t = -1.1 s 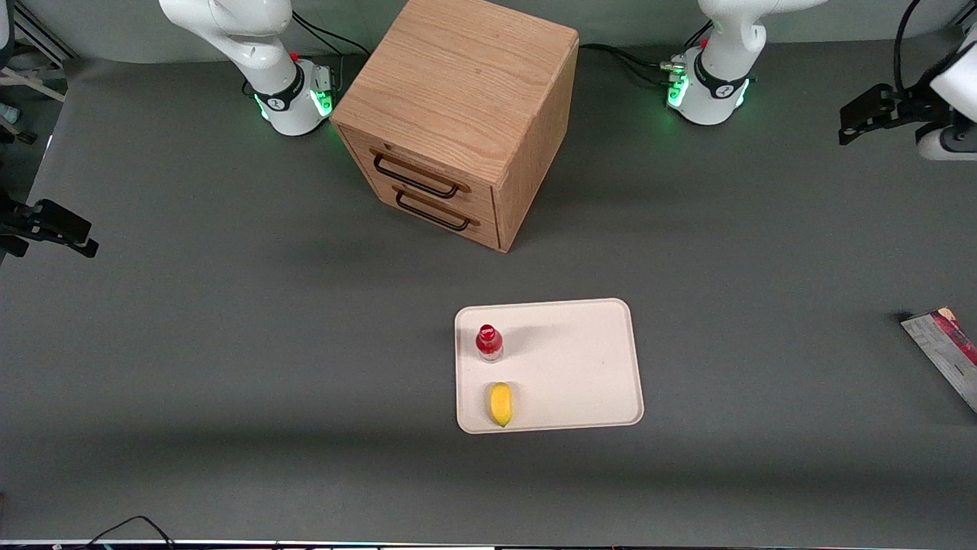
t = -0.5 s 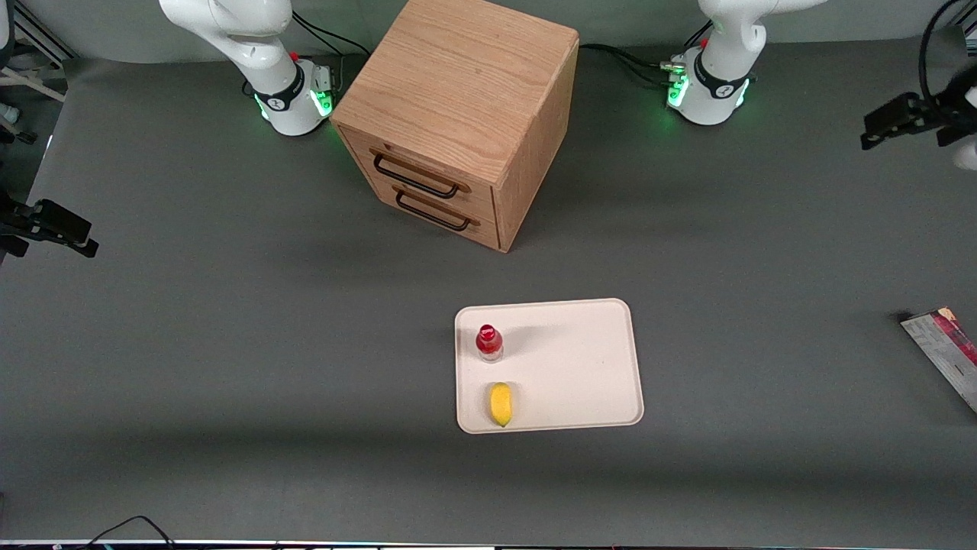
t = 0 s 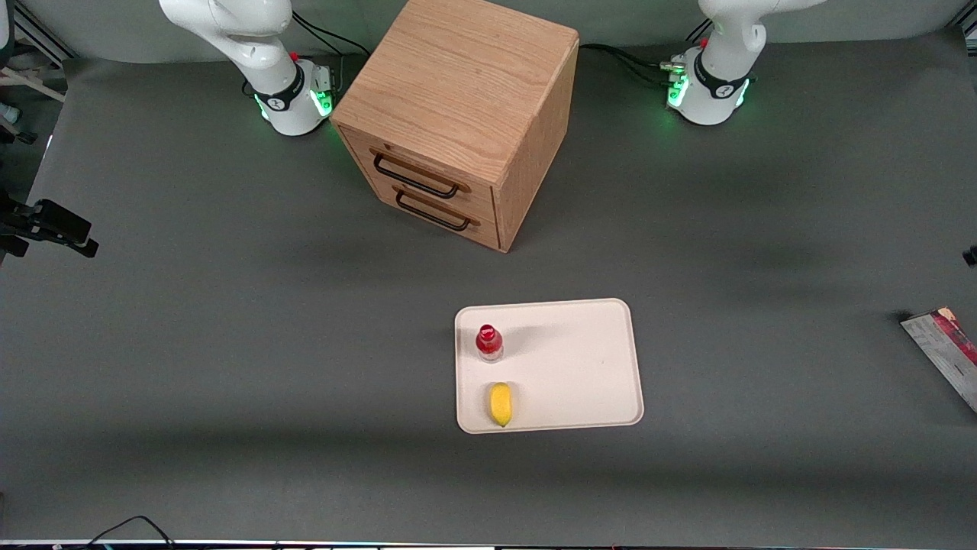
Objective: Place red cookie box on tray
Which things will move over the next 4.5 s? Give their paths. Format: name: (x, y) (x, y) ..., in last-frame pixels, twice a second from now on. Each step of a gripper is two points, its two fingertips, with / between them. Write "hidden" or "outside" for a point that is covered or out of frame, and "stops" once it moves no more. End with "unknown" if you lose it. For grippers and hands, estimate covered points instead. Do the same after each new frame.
red cookie box: (956, 361) (956, 361) (956, 361) (959, 364) (966, 364) (949, 350) (827, 333) (655, 344) (628, 356) (621, 357)
gripper: (968, 259)/outside (968, 365)/outside (949, 370)/outside (961, 370)/(975, 369) outside outside (815, 326)/(817, 326) (644, 345)/(647, 345) (623, 359)/(625, 359) (613, 366)/(645, 364)

